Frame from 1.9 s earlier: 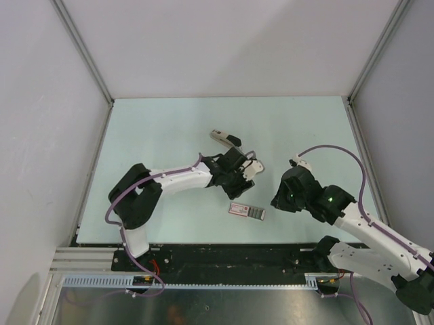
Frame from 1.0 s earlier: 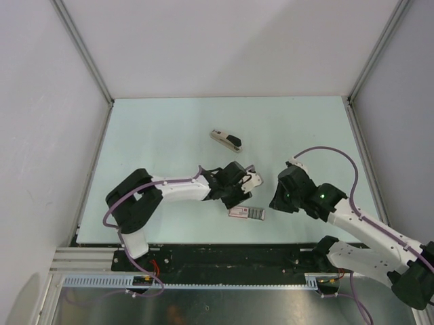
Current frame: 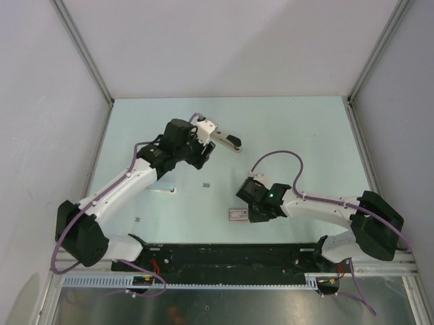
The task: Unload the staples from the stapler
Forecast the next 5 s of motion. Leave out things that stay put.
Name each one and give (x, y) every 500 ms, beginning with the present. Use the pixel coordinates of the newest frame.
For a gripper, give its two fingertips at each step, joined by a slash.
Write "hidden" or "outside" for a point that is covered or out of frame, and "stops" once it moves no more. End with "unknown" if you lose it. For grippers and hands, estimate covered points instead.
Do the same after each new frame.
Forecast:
robot's left gripper: (197, 147)/(209, 158) (191, 153)/(203, 164) stops

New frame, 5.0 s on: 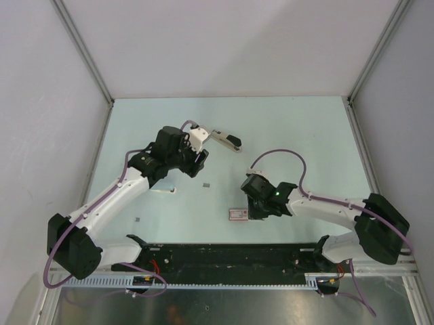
small gray staple strip: (206, 185) (206, 185) hidden hidden hidden hidden hidden (234, 138) (238, 147) (235, 153) (235, 153)
robot's left gripper: (191, 155)/(203, 166) (200, 165)/(209, 179) (208, 176)/(209, 194) (209, 178)/(208, 195) (210, 181)/(209, 191) (209, 183)/(209, 186) (209, 181)/(209, 182) (234, 136)/(234, 136) (236, 142)/(236, 142) (234, 147)/(233, 148) (234, 148)/(234, 148)
robot's right gripper: (251, 216)/(251, 216) (245, 204)/(248, 204) (252, 210)/(255, 209) (254, 208)/(256, 208) (253, 207)/(255, 207) (253, 207)/(255, 207) (253, 206)/(255, 206) (239, 185)/(246, 183) (239, 157)/(246, 151) (233, 157)/(239, 153) (230, 156)/(235, 153)

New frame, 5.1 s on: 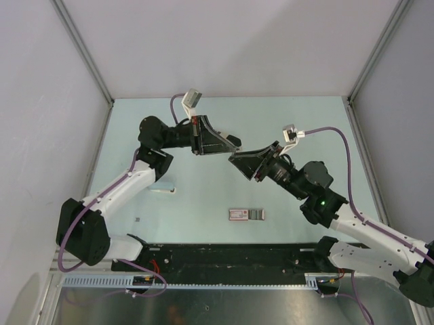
robot's left gripper: (234, 148)/(234, 148) (235, 148)/(234, 149) (235, 148)/(234, 150) (224, 133)/(230, 137) (207, 155)/(218, 162) (206, 158)/(216, 165) stops
robot's right gripper: (230, 156)/(234, 153) (231, 155)/(233, 154) (232, 155)/(233, 154) (242, 171)/(244, 171) (253, 210)/(255, 210) (255, 213)/(257, 213) (257, 215)/(259, 215) (258, 216)/(261, 216) stops

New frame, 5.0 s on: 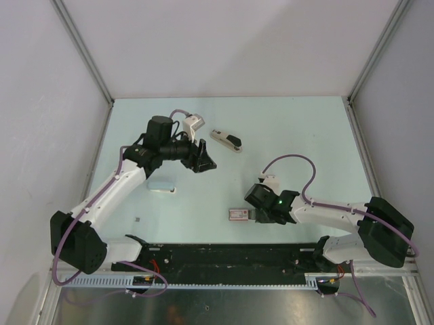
red and white staple box: (247, 215) (247, 215) (247, 215) (246, 215) (244, 215) (240, 215) (238, 216) stops
small gray staple strip: hidden (262, 215) (262, 215) (261, 215) (259, 215) (254, 215) (249, 215) (246, 216) (245, 216) hidden hidden
robot's left gripper: (207, 158)/(216, 166) (207, 158)/(217, 166) (213, 182)/(218, 194) (214, 195)/(216, 208) (220, 202)/(221, 215) (224, 203)/(225, 216) stops
robot's right gripper: (258, 217)/(264, 217) (263, 210)/(267, 210) (269, 214)/(272, 214) (265, 213)/(266, 213) (262, 212)/(262, 212) (255, 213)/(255, 213) (250, 213)/(250, 213) (247, 214)/(247, 214) stops

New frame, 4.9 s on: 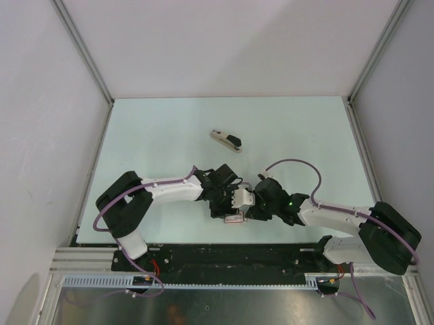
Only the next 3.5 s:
robot's left gripper: (224, 205)/(224, 218) (224, 205)/(224, 218) (224, 205)/(224, 218) (224, 205)/(224, 217) (224, 204)/(224, 217) (224, 202)/(224, 217) (214, 184)/(218, 205) (171, 148)/(188, 168)
robot's right gripper: (245, 216)/(246, 216) (244, 214)/(244, 214) (249, 212)/(250, 212) (249, 215)/(251, 216) (246, 215)/(247, 216) (244, 216)/(246, 216) (251, 209)/(254, 210) (249, 187)/(268, 191)

